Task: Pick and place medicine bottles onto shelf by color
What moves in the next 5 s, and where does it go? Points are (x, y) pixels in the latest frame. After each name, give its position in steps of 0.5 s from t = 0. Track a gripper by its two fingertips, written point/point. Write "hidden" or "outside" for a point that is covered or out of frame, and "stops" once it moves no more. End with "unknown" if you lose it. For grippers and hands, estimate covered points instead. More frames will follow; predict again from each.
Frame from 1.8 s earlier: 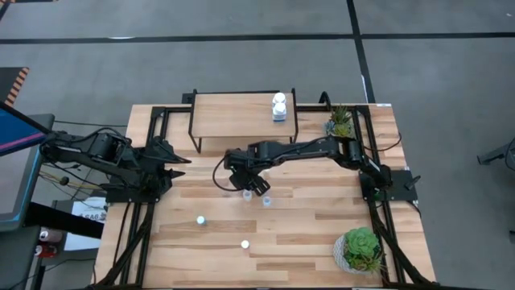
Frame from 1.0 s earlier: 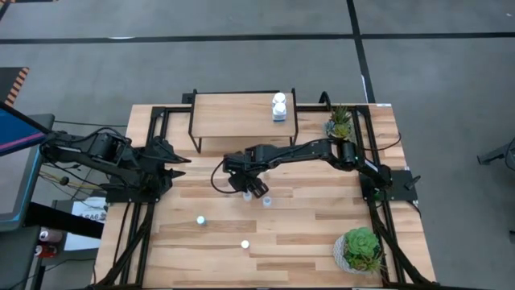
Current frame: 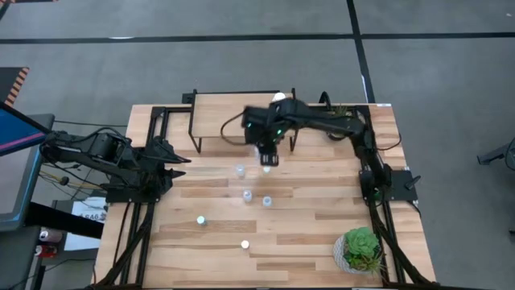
large white medicine bottle: (261, 151) (269, 139) (277, 126) (281, 121) (281, 121) (281, 121) hidden hidden hidden hidden (281, 121)
robot's right gripper: (262, 153)/(263, 144) (278, 130)/(280, 122) (277, 128)/(279, 119) (280, 124)/(282, 114) (280, 125)/(283, 113) (283, 120)/(288, 108) (289, 154)/(292, 143) (278, 141)/(281, 135) (279, 135)/(281, 129) (282, 135)/(285, 130) (300, 158)/(302, 152)

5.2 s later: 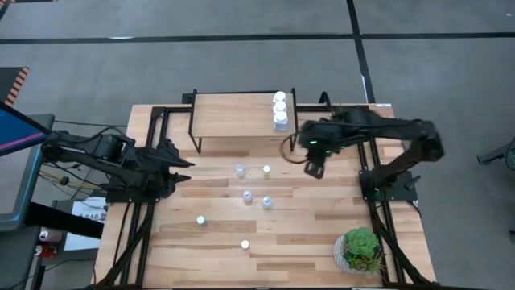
small teal bottle: (201, 221) (201, 221) (201, 221) hidden hidden hidden (212, 122) hidden hidden hidden hidden
robot's left gripper: (190, 167)/(191, 178) (195, 187)/(194, 200) (196, 207)/(192, 222) (204, 216)/(201, 229) (204, 215)/(202, 225) (210, 208)/(209, 213) (214, 140)/(214, 145) (204, 101)/(205, 105) (206, 106)/(207, 110) (204, 112)/(204, 115) (203, 111)/(205, 117)
robot's right gripper: (308, 155)/(310, 148) (327, 159)/(330, 154) (329, 160)/(333, 153) (329, 160)/(333, 153) (329, 160)/(333, 153) (329, 160)/(333, 153) (328, 159)/(332, 153) (327, 158)/(330, 153) stops

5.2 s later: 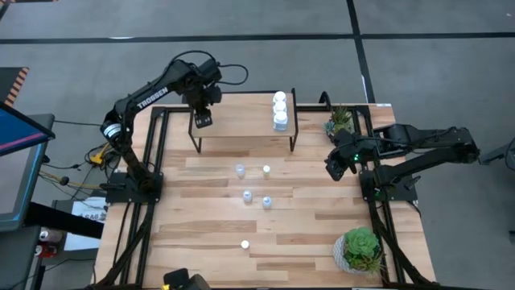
robot's left gripper: (204, 111)/(206, 118) (204, 110)/(206, 119) (211, 101)/(213, 110) (219, 109)/(221, 119) (218, 130)/(219, 142) (211, 148)/(210, 161) (205, 153)/(205, 165) (212, 158)/(213, 169) (209, 162)/(209, 173) (215, 163)/(216, 173) (243, 161)/(244, 174)
robot's right gripper: (324, 161)/(328, 157) (324, 162)/(328, 157) (324, 163)/(328, 159) (324, 163)/(328, 159) (311, 164)/(315, 160) (298, 172)/(301, 166) (287, 175)/(291, 167) (276, 178)/(281, 166) (269, 180)/(275, 168) (270, 181)/(276, 170) (301, 185)/(309, 173)

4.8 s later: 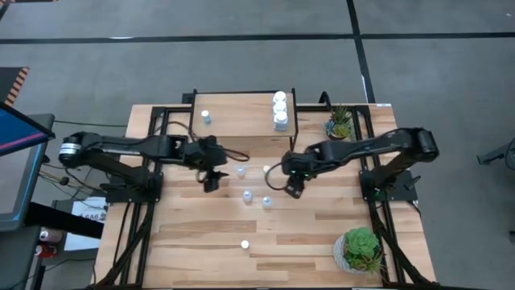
robot's left gripper: (230, 162)/(231, 173) (260, 164)/(260, 177) (270, 166)/(271, 178) (269, 161)/(270, 172) stops
robot's right gripper: (288, 184)/(295, 172) (317, 189)/(324, 178) (340, 189)/(346, 178) stops

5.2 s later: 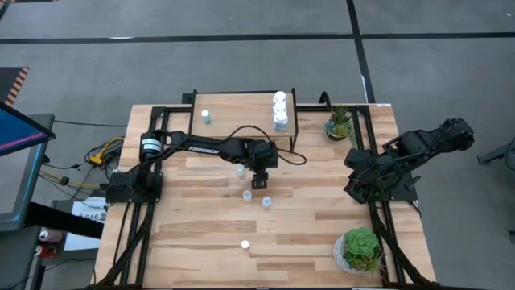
small yellow bottle: (266, 171) (266, 171) (267, 171) (266, 168) (259, 156) hidden (215, 96) hidden hidden hidden hidden
robot's left gripper: (267, 163)/(268, 174) (267, 165)/(268, 176) (268, 166)/(268, 174) (267, 167)/(267, 172) (253, 148)/(253, 152) (232, 121)/(233, 126) (217, 99)/(219, 103) (206, 96)/(207, 99) stops

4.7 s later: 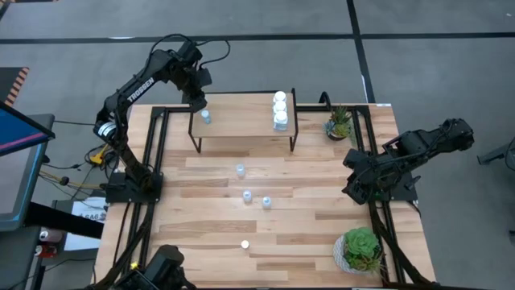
robot's left gripper: (204, 98)/(205, 102) (203, 99)/(204, 102) (205, 98)/(206, 101) (206, 101)/(208, 104) (208, 100)/(209, 104) (206, 98)/(209, 106) (210, 85)/(214, 94) (224, 119)/(225, 127) (232, 169)/(230, 179) (230, 210)/(228, 225) (239, 236)/(236, 251)

